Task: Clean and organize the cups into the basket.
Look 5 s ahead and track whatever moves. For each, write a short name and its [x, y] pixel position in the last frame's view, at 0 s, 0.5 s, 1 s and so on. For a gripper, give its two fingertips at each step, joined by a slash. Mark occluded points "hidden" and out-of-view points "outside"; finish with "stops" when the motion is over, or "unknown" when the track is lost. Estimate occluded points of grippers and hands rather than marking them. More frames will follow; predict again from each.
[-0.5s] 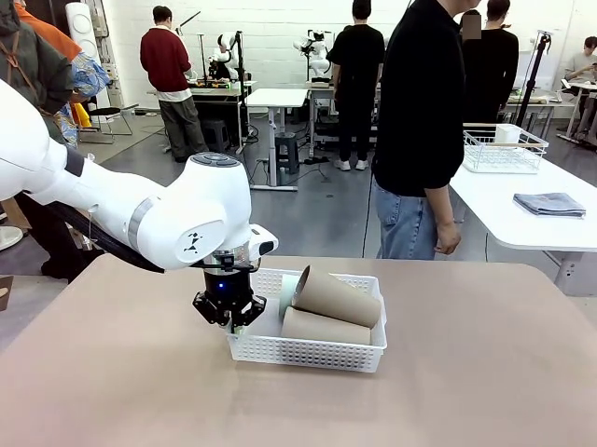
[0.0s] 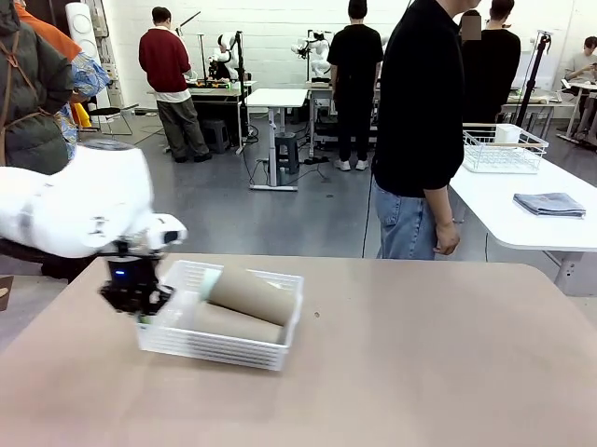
white perforated basket: [220, 317] [194, 314] [169, 310] [143, 307] [125, 309] [122, 311] stops
beige cup: [250, 295] [226, 292] [202, 289] [177, 286] [160, 285] [156, 286] stops
beige cup: [236, 328] [211, 325] [186, 322] [160, 319] [143, 320] [140, 321] stops
mint green cup: [239, 295] [214, 293] [190, 291] [165, 289] [148, 290] [145, 292] stops
robot's left gripper: [149, 328]/[147, 328] [64, 323]/[62, 323] [64, 324]/[61, 323] [63, 324]/[61, 324] [43, 327]/[40, 327] [63, 322]/[22, 320] [63, 317]/[24, 316] [64, 302]/[13, 301] [27, 270]/outside [11, 267]/outside [13, 270]/outside

